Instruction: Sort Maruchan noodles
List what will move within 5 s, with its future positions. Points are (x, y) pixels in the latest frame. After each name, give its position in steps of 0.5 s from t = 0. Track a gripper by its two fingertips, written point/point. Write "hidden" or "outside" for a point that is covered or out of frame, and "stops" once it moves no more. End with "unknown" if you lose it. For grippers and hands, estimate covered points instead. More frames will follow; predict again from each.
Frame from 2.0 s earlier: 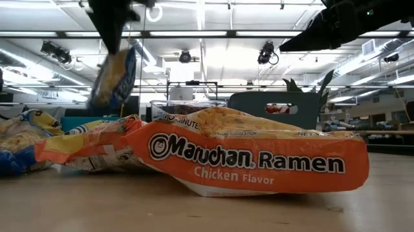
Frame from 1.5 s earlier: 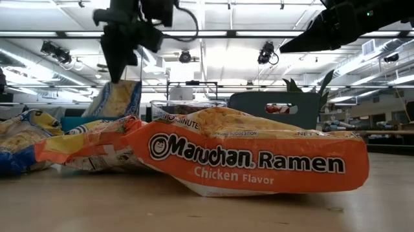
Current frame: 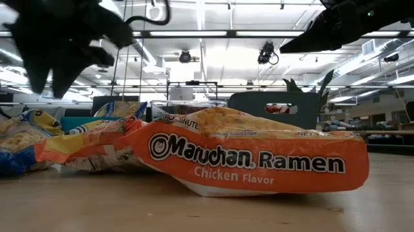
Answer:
blue and yellow noodle packet: (25, 142) (23, 143) (30, 128) (76, 77) (125, 93) (123, 111) (127, 118) stops
robot's left gripper: (60, 100)/(42, 96) (39, 134)/(19, 132) (40, 108)/(39, 108) (101, 46)/(101, 46) (126, 76)/(126, 76) (128, 105)/(128, 105) (135, 117)/(135, 116) (143, 79)/(145, 74) (168, 58)/(168, 50) (195, 86)/(196, 72) (185, 118)/(186, 105)

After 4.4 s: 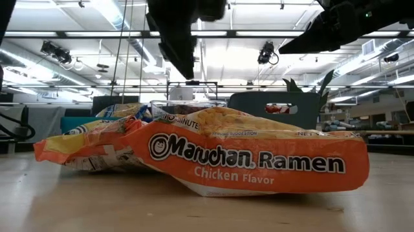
orange chicken ramen packet: (246, 153) (246, 153) (245, 151) (247, 151) (229, 112) (211, 74) (199, 70) (199, 111) (198, 128) (200, 133) (200, 134)
clear plastic bin: (189, 127) (189, 127) (189, 127) (189, 127) (189, 127) (189, 127) (189, 127) (189, 127) (193, 127) (201, 126) (202, 126)
grey-green plastic basket: (273, 124) (273, 124) (273, 124) (273, 124) (273, 124) (273, 124) (273, 124) (273, 124) (277, 124) (284, 124) (284, 124)
robot's left gripper: (190, 79)/(191, 68) (188, 117)/(189, 103) (187, 140)/(187, 132) (186, 138)/(185, 137) (198, 80)/(198, 80) (201, 27)/(201, 27) (196, 39)/(196, 38) (199, 79)/(199, 79) (180, 106)/(180, 106) (180, 112)/(181, 112) (175, 98)/(176, 99)

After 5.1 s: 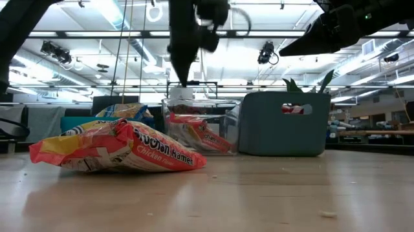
orange chicken ramen packet: (116, 147) (116, 147) (116, 147) (116, 147) (114, 148) (116, 137) (139, 108) (206, 61) (206, 109) (205, 124) (205, 124)
robot's left gripper: (183, 88)/(184, 88) (176, 75)/(173, 70) (141, 96)/(142, 89) (132, 117)/(136, 111) (113, 140)/(117, 137) (120, 138)/(120, 138) (150, 75)/(150, 75) (201, 46)/(201, 46) (196, 103)/(197, 103) (191, 92)/(194, 92) (170, 84)/(173, 82)
robot's right gripper: (280, 53)/(279, 54) (280, 54)/(279, 54) (280, 53)/(279, 53) (279, 52)/(279, 53) (279, 52)/(279, 53) (279, 52)/(279, 53) (279, 52)/(279, 53) (279, 52)/(279, 52) (280, 52)/(279, 52) (282, 58)/(281, 58) (290, 63)/(289, 63)

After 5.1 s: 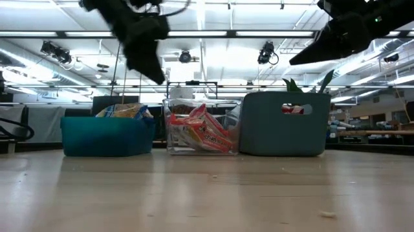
robot's left gripper: (164, 84)/(166, 81) (144, 76)/(144, 72) (131, 70)/(131, 64) (122, 74)/(122, 69) stops
robot's right gripper: (290, 63)/(289, 63) (298, 59)/(297, 61) (312, 57)/(311, 59) (322, 63)/(321, 65) (321, 56)/(319, 59) (318, 59)/(317, 61) stops

